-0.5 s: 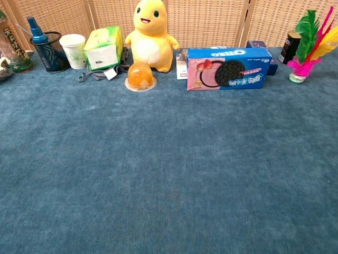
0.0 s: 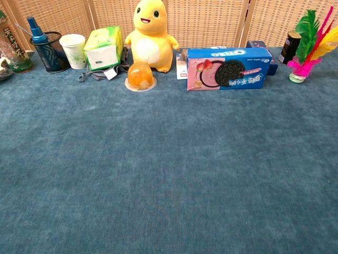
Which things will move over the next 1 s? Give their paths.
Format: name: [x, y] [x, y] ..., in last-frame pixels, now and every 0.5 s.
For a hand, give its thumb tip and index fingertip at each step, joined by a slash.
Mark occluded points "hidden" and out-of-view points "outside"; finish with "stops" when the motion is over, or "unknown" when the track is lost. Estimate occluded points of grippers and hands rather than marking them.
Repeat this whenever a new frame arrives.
five-fingered robot hand: outside [0, 95]/[65, 81] [65, 169]/[160, 151]

